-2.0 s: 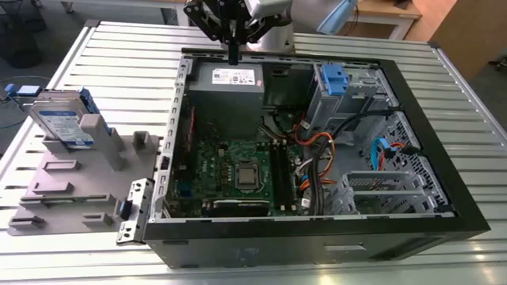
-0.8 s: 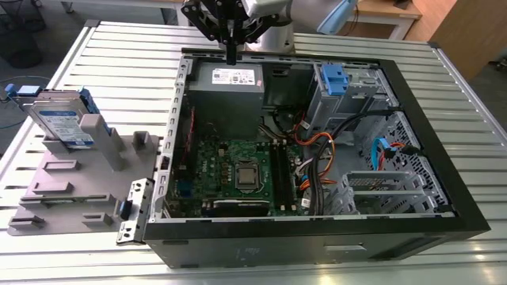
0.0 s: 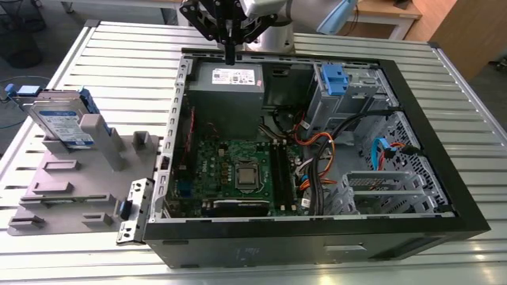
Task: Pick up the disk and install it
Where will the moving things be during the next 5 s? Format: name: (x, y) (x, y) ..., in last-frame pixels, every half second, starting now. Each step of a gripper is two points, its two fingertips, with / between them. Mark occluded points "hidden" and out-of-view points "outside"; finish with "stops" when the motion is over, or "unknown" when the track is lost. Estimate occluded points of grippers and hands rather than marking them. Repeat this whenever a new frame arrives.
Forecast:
gripper: (234, 62)/(233, 62) (232, 62)/(232, 62) (229, 62)/(229, 62) (226, 62)/(225, 62) (221, 62)/(221, 62) (218, 62)/(217, 62) (213, 62)/(213, 62) (209, 62)/(209, 62) (203, 61)/(203, 61) (195, 61)/(194, 61) (185, 61)/(185, 61)

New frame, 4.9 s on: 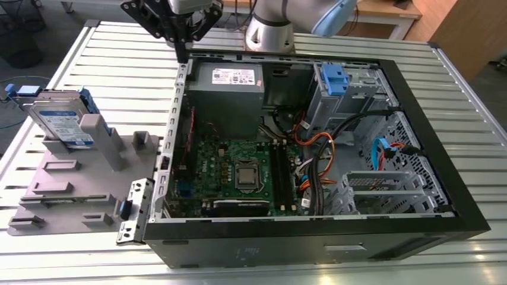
gripper: (187, 61)/(187, 61) (178, 61)/(177, 61) (167, 60)/(167, 60) (157, 60)/(156, 60) (146, 59)/(146, 59) (137, 59)/(136, 59) (127, 58)/(126, 58) (118, 58)/(118, 58) (109, 58)/(109, 58) (100, 58)/(99, 58) (90, 59)/(89, 59)

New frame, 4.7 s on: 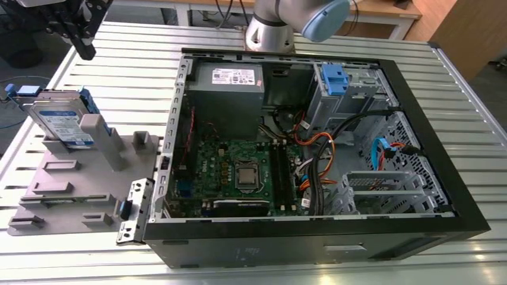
gripper: (96, 58)/(95, 58) (87, 59)/(87, 59) (82, 60)/(82, 60) (76, 62)/(76, 62) (71, 63)/(71, 63) (67, 64)/(67, 64) (63, 65)/(62, 65) (58, 66)/(58, 66) (55, 67)/(55, 67) (54, 68)/(53, 68) (53, 70)/(52, 70)

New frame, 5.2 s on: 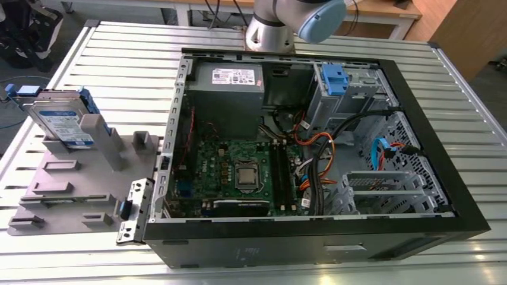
gripper: (52, 71)/(52, 71) (52, 72)/(52, 72) (52, 73)/(52, 73) (52, 73)/(52, 73) (51, 74)/(51, 74) (51, 75)/(50, 75) (49, 77)/(49, 77) (48, 79)/(48, 79) (46, 82)/(46, 82) stops

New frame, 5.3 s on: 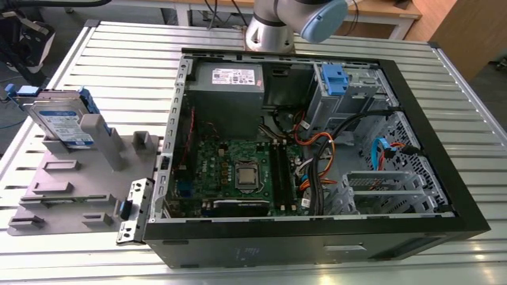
gripper: (45, 85)/(45, 85) (48, 88)/(47, 88) stops

